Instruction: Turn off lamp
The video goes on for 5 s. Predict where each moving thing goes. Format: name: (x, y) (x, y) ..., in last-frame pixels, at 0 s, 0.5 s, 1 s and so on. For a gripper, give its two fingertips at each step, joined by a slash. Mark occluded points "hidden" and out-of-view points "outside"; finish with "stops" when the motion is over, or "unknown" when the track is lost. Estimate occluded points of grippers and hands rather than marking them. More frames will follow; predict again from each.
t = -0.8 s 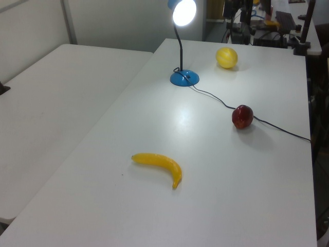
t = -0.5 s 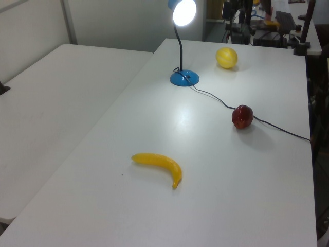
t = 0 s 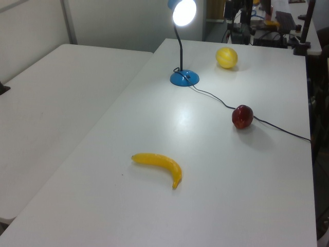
gripper: (243, 23)/(231, 29) (242, 23)/(230, 30) (239, 27)/(229, 32) (223, 33)/(223, 33) (211, 41)/(211, 41) (203, 54)/(203, 54) (197, 61)/(197, 61) (194, 67)/(194, 67) (191, 71)/(191, 71) (191, 74)/(191, 74) (191, 75)/(191, 75)

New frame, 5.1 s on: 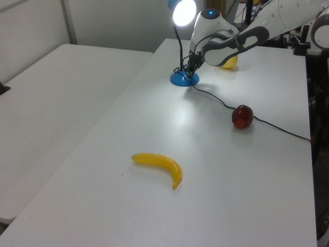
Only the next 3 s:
gripper: (191, 75)/(191, 75) (191, 76)/(191, 76) (191, 76)/(191, 76) (191, 76)/(191, 76) (193, 85)/(193, 86) (194, 82)/(194, 82) (215, 65)/(212, 68)

